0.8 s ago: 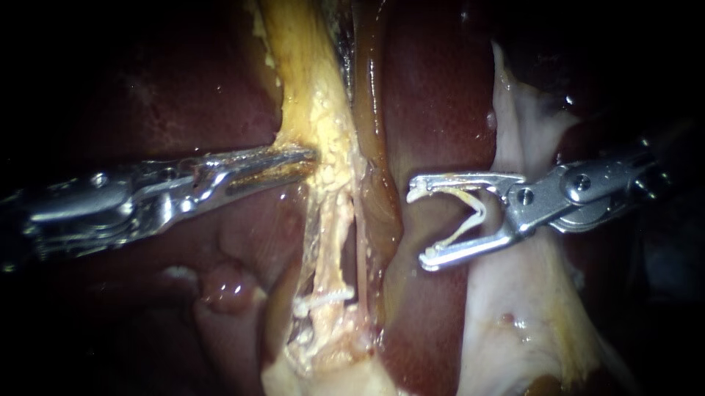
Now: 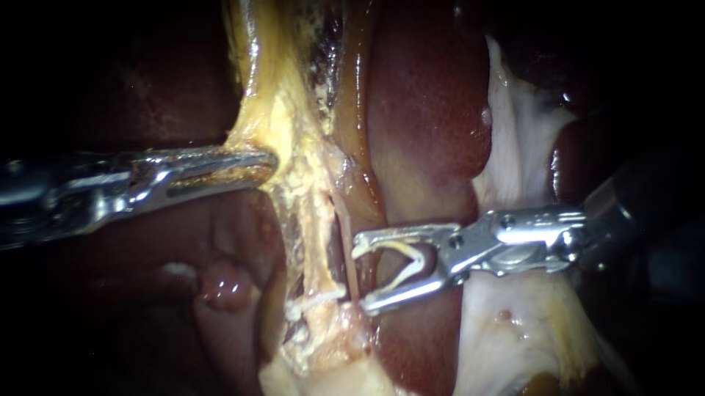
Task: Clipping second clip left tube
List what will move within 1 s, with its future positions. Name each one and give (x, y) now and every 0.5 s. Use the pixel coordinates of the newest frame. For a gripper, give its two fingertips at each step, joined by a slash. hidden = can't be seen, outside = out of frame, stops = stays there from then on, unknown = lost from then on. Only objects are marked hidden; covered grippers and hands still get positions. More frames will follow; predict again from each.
white surgical clip: (394, 266) (356, 275) (332, 299)
yellow gallbladder with ducts: (289, 139) (280, 150) (277, 147)
left gripper: (275, 157)/(273, 169) (271, 177)/(268, 190) (267, 172)/(263, 184)
right gripper: (355, 239)/(362, 308) (329, 246)/(324, 311) (313, 271)/(296, 342)

